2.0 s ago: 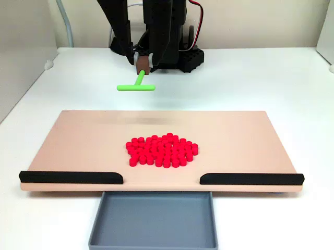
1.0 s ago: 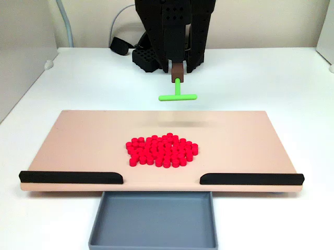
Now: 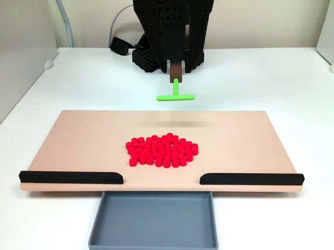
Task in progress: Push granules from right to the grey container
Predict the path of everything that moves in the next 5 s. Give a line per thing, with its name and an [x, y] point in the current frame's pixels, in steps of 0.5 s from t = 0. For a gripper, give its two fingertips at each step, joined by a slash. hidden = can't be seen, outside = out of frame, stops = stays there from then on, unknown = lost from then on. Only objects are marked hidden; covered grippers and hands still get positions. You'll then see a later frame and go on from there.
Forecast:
green T-shaped pusher with brown handle: [176, 84] [173, 84] [129, 80] [105, 84] [89, 102] [87, 122] [90, 135] [90, 140] [92, 142] [94, 142] [96, 142]
gripper: [169, 69]/[174, 69] [166, 69]/[171, 69] [108, 64]/[113, 63] [88, 74]/[92, 72] [61, 97]/[65, 94] [54, 120]/[58, 116] [64, 130]/[68, 126] [64, 139]/[67, 135] [65, 140]/[68, 136] [62, 140]/[66, 135] [67, 141]/[71, 137]

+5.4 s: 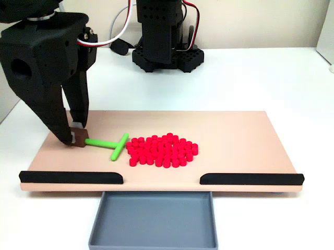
green T-shaped pusher with brown handle: [98, 143] [103, 144] [106, 145] [107, 145] [109, 145] [109, 146] [112, 147] [114, 148] [116, 149] [120, 151] [121, 152]
pile of red granules: [162, 151] [163, 150] [163, 150] [163, 150] [164, 150] [164, 150] [164, 150] [165, 150] [166, 151] [168, 152] [168, 153]
gripper: [71, 142]/[75, 137] [77, 144]/[81, 139] [79, 144]/[83, 140] [81, 145]/[84, 141] [82, 145]/[85, 140] [82, 145]/[85, 141] [85, 146]/[89, 141] [86, 146]/[90, 142] [90, 146]/[94, 142] [93, 147]/[97, 143] [94, 147]/[98, 143]

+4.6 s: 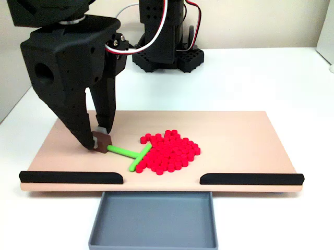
green T-shaped pusher with brown handle: [121, 151] [122, 152] [124, 153] [124, 154] [124, 155] [126, 156] [125, 157] [127, 157] [128, 158] [129, 159] [130, 162]
gripper: [93, 147]/[98, 142] [94, 147]/[99, 143] [98, 148]/[103, 143] [98, 147]/[103, 143] [99, 147]/[104, 144] [102, 148]/[107, 144] [102, 148]/[108, 144] [104, 148]/[109, 145] [105, 148]/[111, 145] [108, 148]/[113, 145] [107, 148]/[114, 145]

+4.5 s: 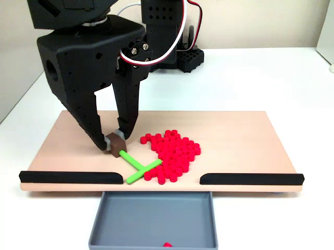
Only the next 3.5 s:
green T-shaped pusher with brown handle: [129, 159] [130, 162] [130, 165] [132, 163] [135, 157] [143, 129] [153, 86] [160, 60]
gripper: [108, 148]/[113, 145] [107, 148]/[114, 145] [109, 153]/[115, 151] [109, 154]/[116, 152] [117, 152]/[124, 150] [122, 95]/[129, 95] [144, 49]/[150, 50] [158, 50]/[164, 50]

